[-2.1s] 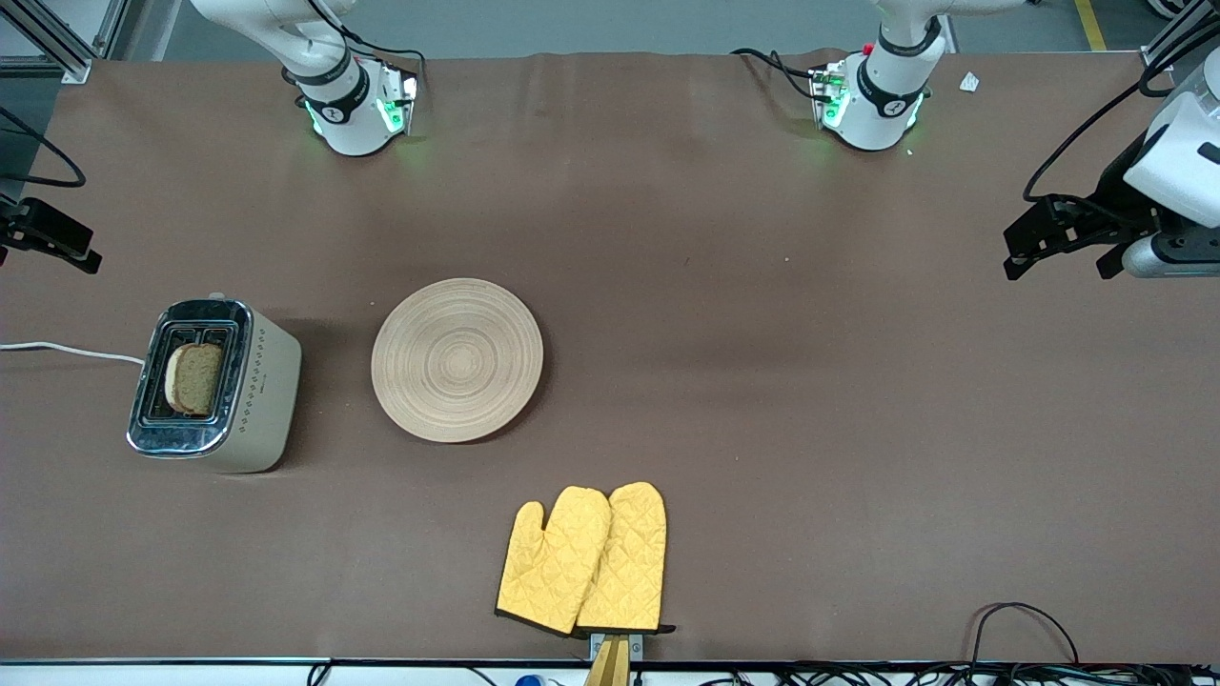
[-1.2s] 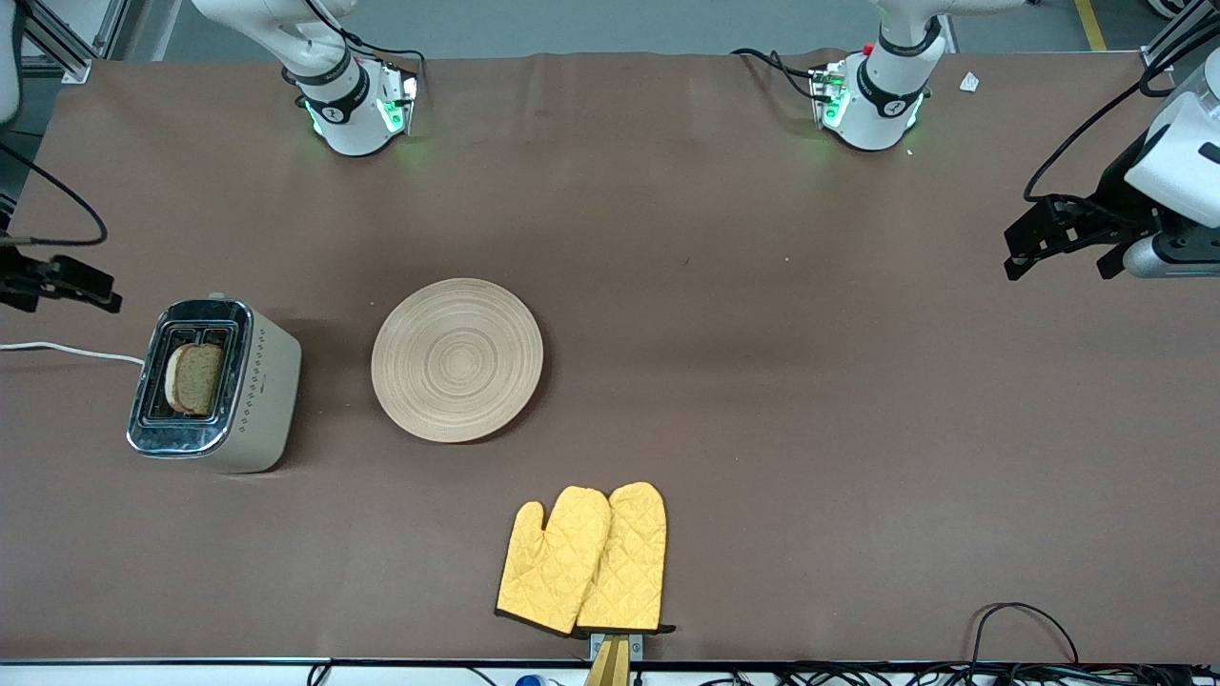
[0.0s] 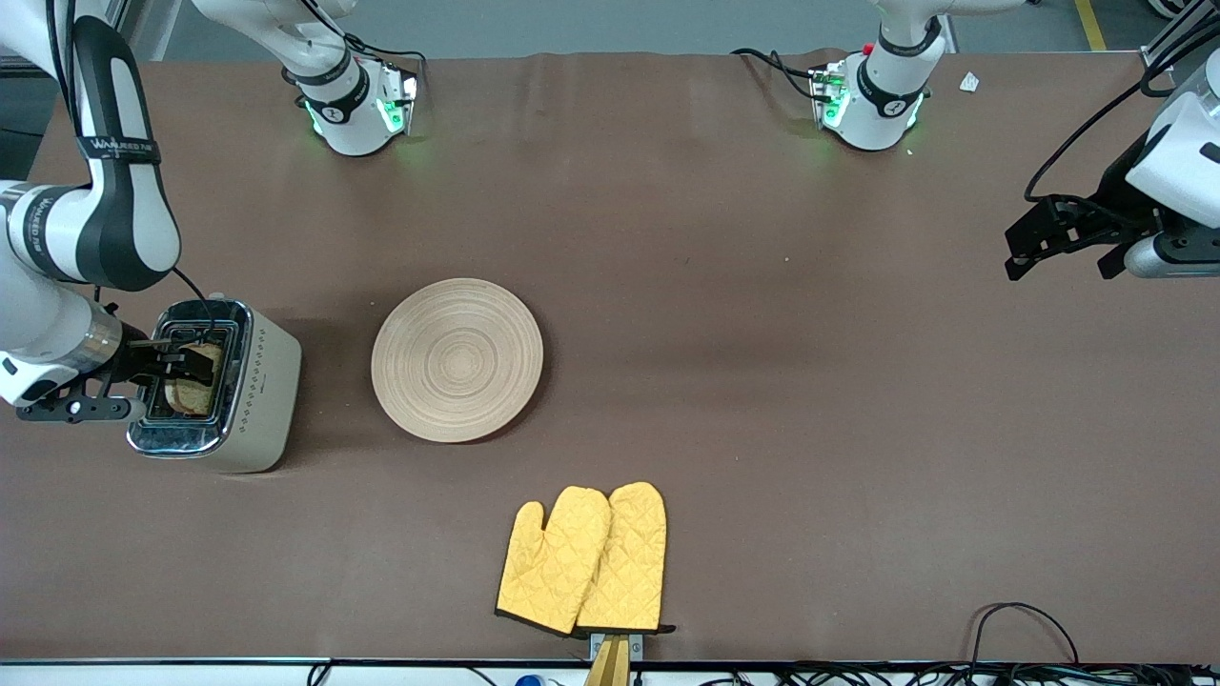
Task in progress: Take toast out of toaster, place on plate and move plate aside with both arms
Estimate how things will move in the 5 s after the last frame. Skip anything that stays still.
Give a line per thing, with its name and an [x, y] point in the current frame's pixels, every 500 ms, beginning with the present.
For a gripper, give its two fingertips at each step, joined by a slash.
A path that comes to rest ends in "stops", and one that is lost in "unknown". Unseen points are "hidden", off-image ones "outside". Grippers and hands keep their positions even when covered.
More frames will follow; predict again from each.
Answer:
slice of toast: [198, 379] [196, 378] [133, 354] [177, 362] [340, 356] [443, 348] [453, 347] [446, 348] [438, 349] stops
robot's left gripper: [1013, 274]/[1097, 273] [1014, 274]/[1098, 273] [1014, 274]/[1098, 273] [1014, 274]/[1098, 273] [1014, 274]/[1098, 273] [1014, 274]/[1098, 272] [1014, 273]/[1098, 272] [1014, 273]/[1098, 272] [1014, 274]/[1098, 272] [921, 287]/[987, 292] [766, 359]/[808, 360]
robot's right gripper: [149, 380]/[205, 379] [175, 384]/[186, 384] [99, 353]/[107, 352] [140, 358]/[148, 358] [307, 354]/[313, 355] [430, 349]/[435, 349] [446, 339]/[451, 339] [442, 352]/[447, 352] [405, 352]/[409, 351] [391, 351]/[407, 349] [350, 358]/[386, 352]

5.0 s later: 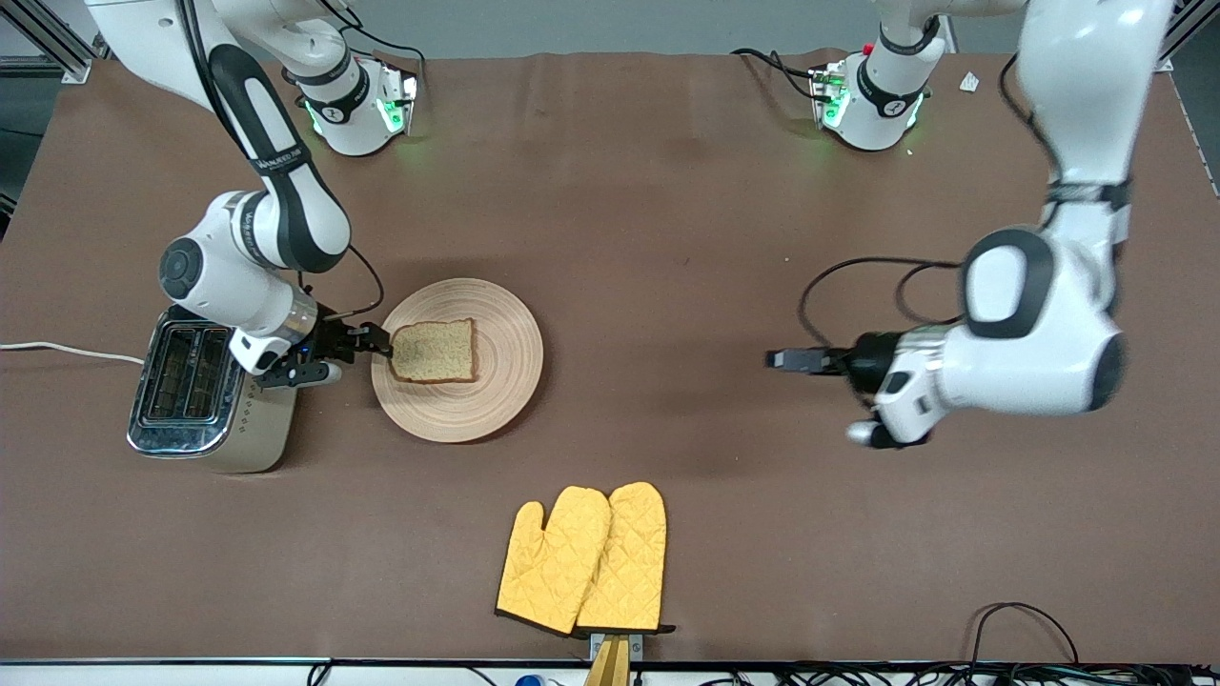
slice of toast: [433, 351] [433, 351] [433, 351] [433, 351] [502, 365] [599, 386] [694, 404] [782, 404] [841, 404] stops
round wooden plate: [457, 360] [457, 360] [457, 360] [457, 360] [528, 375] [627, 397] [725, 415] [812, 412] [869, 410] stops
robot's left gripper: [769, 358]/[810, 359] [590, 368]/[628, 373] [530, 356]/[562, 364] [515, 349]/[537, 356] [520, 358]/[523, 359] [606, 405]/[609, 406] [817, 421]/[818, 422] [943, 410]/[943, 412] [933, 412]/[933, 414] [955, 411]/[960, 422] [995, 417]/[1035, 447]
robot's right gripper: [351, 358]/[387, 352] [269, 348]/[308, 346] [142, 348]/[204, 347] [27, 301]/[100, 304] [12, 296]/[88, 295] [30, 300]/[105, 296] stops

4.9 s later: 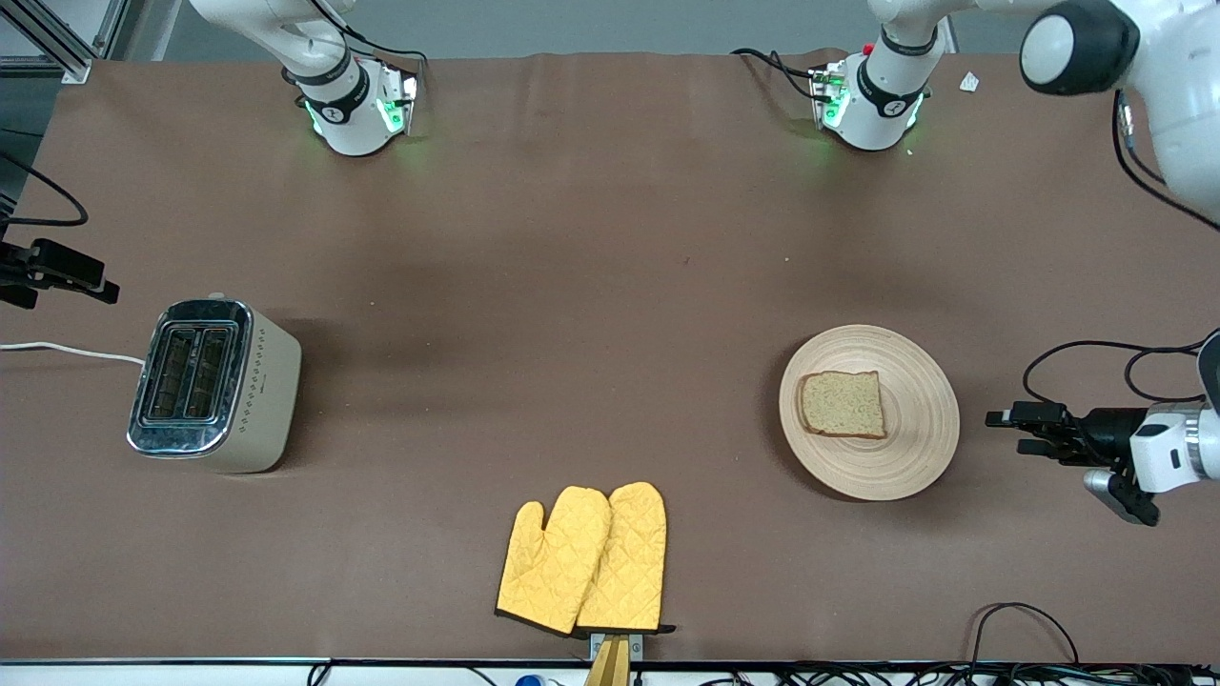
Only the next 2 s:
robot's left gripper: [988, 420]/[1016, 445] [1022, 394]/[1090, 422] [1040, 293]/[1132, 307] [1016, 284]/[1104, 294] [1003, 256]/[1086, 256]

